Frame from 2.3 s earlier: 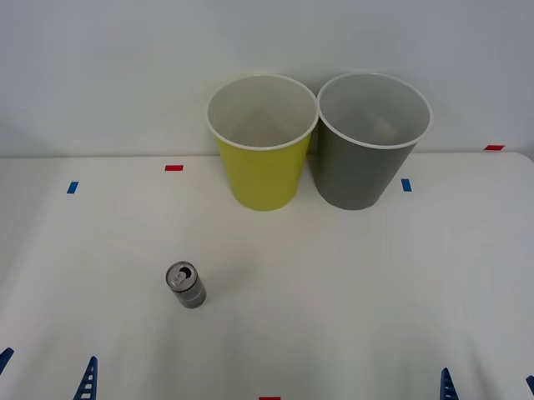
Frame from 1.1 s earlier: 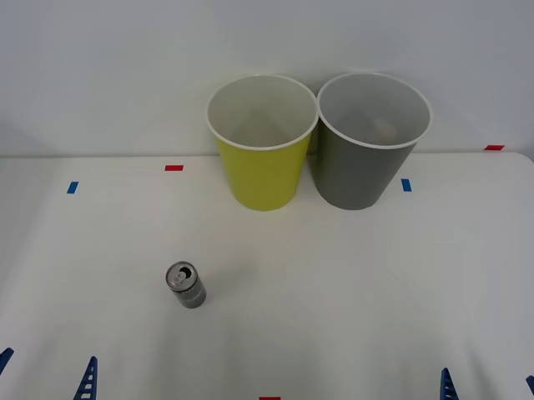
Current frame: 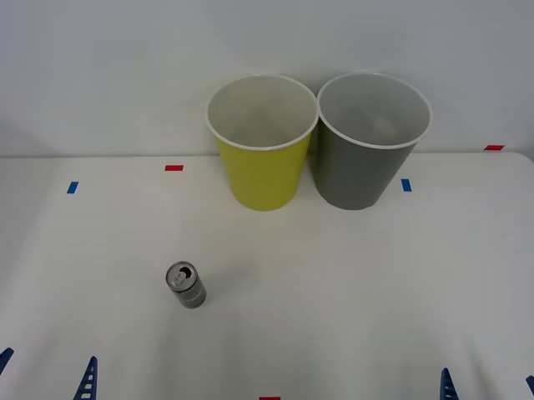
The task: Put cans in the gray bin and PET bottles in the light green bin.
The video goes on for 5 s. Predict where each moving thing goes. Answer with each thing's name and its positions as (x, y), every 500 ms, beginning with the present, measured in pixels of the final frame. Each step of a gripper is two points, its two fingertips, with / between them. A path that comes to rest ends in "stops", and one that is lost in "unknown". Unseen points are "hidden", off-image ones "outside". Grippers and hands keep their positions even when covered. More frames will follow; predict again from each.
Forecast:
robot's left gripper: (90, 361)/(13, 353) (90, 361)/(13, 353) (95, 365)/(20, 357) (100, 373)/(30, 350) (139, 365)/(86, 328) (175, 342)/(131, 302) (193, 326)/(153, 287) (201, 307)/(162, 271) (215, 302)/(176, 268) (225, 292)/(186, 260) (214, 286)/(193, 268)

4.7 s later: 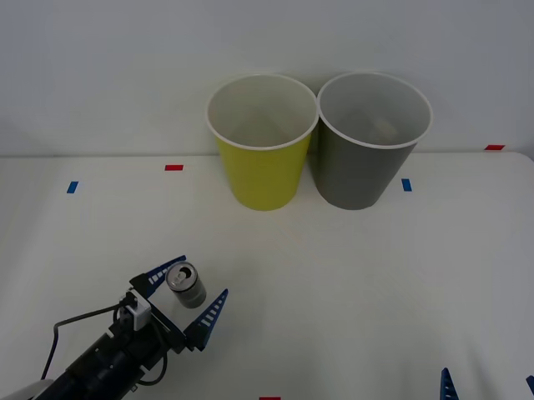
Pepsi can: (186, 284) (191, 289) (191, 289) (202, 272) (197, 246) (178, 194) (159, 143) (187, 98) (222, 55) (262, 19) (324, 11)
robot's left gripper: (225, 292)/(186, 260) (209, 282)/(198, 273) (205, 277)/(203, 276) (216, 261)/(214, 260) (212, 235)/(210, 234) (197, 202)/(195, 200) (182, 133)/(179, 131) (181, 76)/(178, 73) (226, 35)/(223, 34) outside outside

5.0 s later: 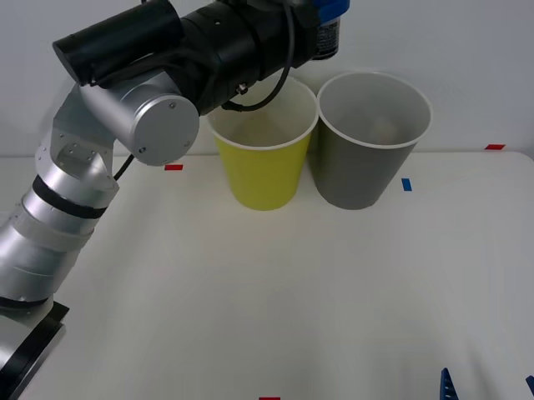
Pepsi can: (324, 11) (350, 18) (374, 14) (392, 14) (397, 25) (407, 35) (400, 42) (392, 54) hidden hidden hidden
robot's left gripper: outside (362, 1)/outside outside outside (412, 6)/(409, 5) (424, 18)/(421, 17) (421, 21)/(408, 17) (422, 27)/(379, 13) (358, 37)/(302, 9) (277, 65)/(223, 37) (217, 108)/(163, 82)

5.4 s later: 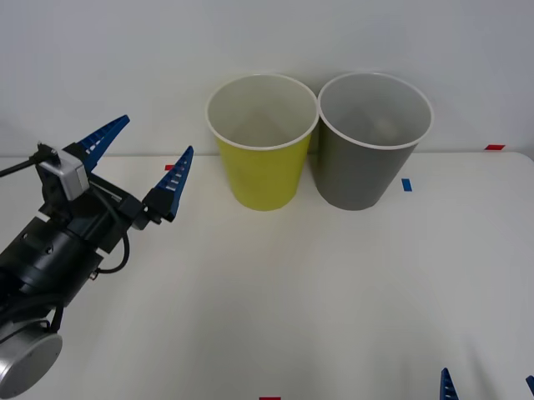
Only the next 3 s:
robot's left gripper: (187, 152)/(129, 123) (164, 226)/(106, 203) (152, 286)/(90, 268) (135, 324)/(68, 306) (124, 368)/(54, 347) (123, 378)/(53, 356) (123, 378)/(53, 356)

